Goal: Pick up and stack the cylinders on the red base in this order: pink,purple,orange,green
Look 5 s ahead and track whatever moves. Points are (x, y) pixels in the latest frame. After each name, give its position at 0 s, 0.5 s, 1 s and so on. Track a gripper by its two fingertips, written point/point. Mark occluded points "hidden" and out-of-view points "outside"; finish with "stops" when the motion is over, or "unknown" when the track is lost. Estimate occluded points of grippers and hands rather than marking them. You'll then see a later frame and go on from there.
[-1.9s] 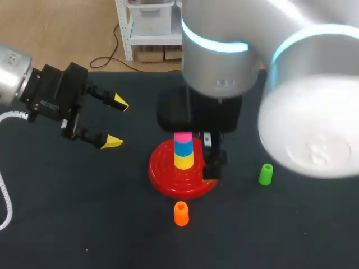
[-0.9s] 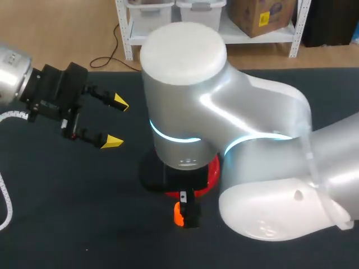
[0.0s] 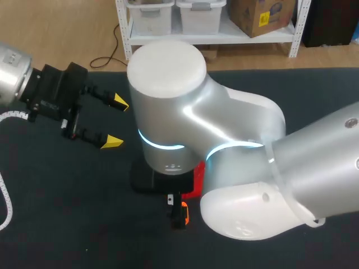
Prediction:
orange cylinder: (181, 214) (181, 214) (181, 214) (181, 214) (181, 214) (181, 214) (181, 214) (180, 207) (179, 196) (174, 139) (171, 92)
robot's right gripper: (179, 224)/(179, 187) (181, 225)/(181, 188) (180, 223)/(181, 186) (181, 222)/(183, 186) (183, 216)/(184, 196) (180, 212)/(181, 196) (182, 213)/(182, 198) (183, 212)/(183, 201) (180, 192)/(180, 181) (169, 127)/(172, 116) (172, 88)/(176, 78)

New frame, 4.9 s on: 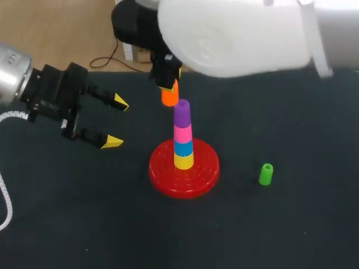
orange cylinder: (170, 92) (177, 89) (178, 93) (180, 95) (181, 96) (182, 98) stops
robot's right gripper: (170, 89)/(175, 78) (176, 86)/(182, 77) (178, 90)/(183, 81) (180, 90)/(185, 81) (181, 92)/(187, 83) (180, 96)/(185, 87) (178, 101)/(185, 89) (193, 87)/(211, 58) (237, 123)/(251, 95) (249, 154)/(262, 128) (252, 168)/(265, 144)

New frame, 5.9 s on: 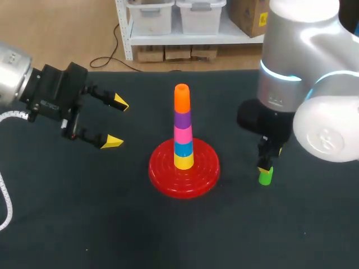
green cylinder: (266, 174) (266, 174) (266, 174) (266, 174) (263, 164) (244, 138) (222, 107) (199, 76) (186, 78) (184, 79) (183, 80)
robot's right gripper: (266, 170)/(275, 155) (265, 172)/(271, 161) (266, 171)/(271, 162) (266, 171)/(270, 164) (264, 165)/(268, 158) (247, 114)/(250, 107) (228, 67)/(231, 58) (199, 70)/(202, 61) (185, 71)/(188, 63) (184, 74)/(188, 65) (183, 75)/(187, 67)

